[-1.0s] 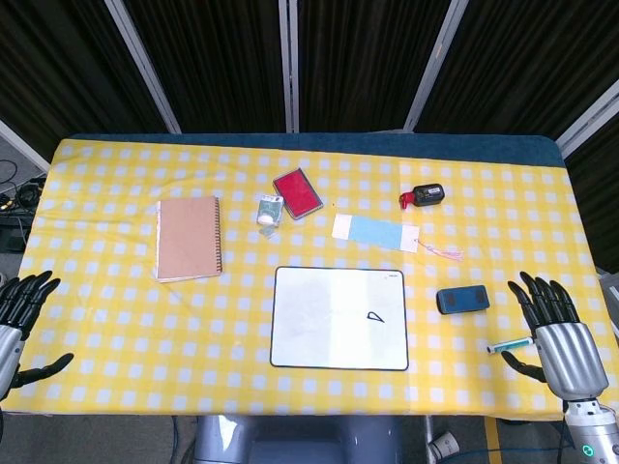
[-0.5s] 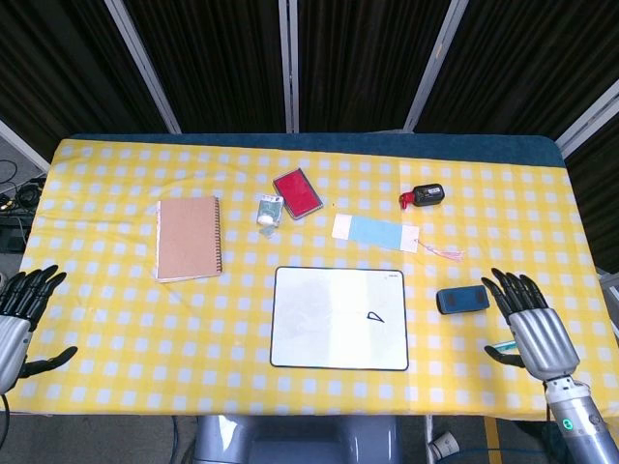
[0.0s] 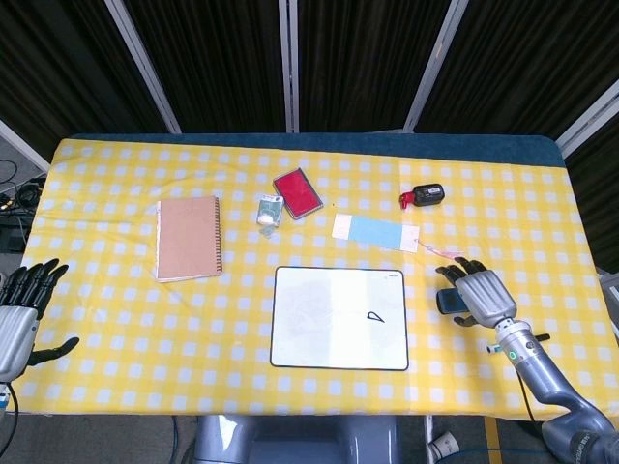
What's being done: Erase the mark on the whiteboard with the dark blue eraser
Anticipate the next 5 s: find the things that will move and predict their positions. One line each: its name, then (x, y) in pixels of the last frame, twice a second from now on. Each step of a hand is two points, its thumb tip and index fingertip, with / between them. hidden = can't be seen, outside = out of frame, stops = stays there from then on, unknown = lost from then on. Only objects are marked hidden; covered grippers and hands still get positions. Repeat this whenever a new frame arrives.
dark blue eraser: (462, 300) (462, 300) (461, 298) (439, 293) (389, 296) (372, 309) (381, 321) (382, 328) (376, 306) (375, 316) (373, 342)
left robot hand: (79, 339)/(68, 266) (79, 337)/(70, 264) (80, 338)/(72, 265) (81, 337)/(73, 265) (83, 339)/(75, 266) (85, 339)/(78, 266) stops
right robot hand: (454, 319)/(436, 270) (462, 319)/(444, 276) (463, 312)/(449, 281) (440, 307)/(428, 276) (392, 308)/(374, 278) (377, 321)/(356, 292) (387, 333)/(363, 305) (389, 340)/(364, 313) (382, 318)/(359, 290) (380, 328)/(356, 301) (379, 353)/(354, 328)

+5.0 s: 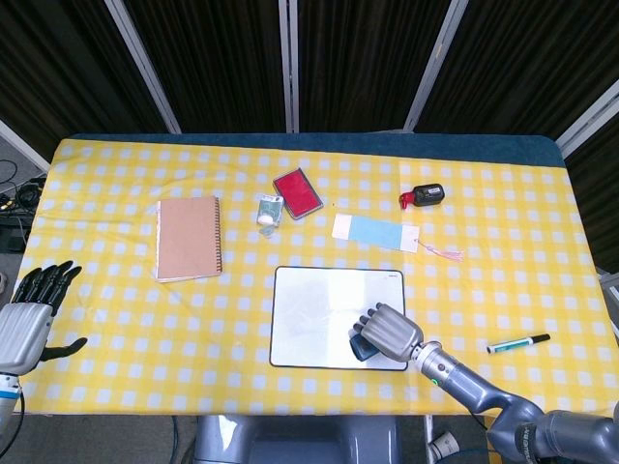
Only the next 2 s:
dark blue eraser: (373, 342) (379, 299) (398, 277) (441, 281) (443, 285)
right robot hand: (379, 353)/(354, 328) (384, 311)/(362, 284) (400, 290)/(381, 260) (444, 297)/(427, 261) (449, 307)/(427, 256)

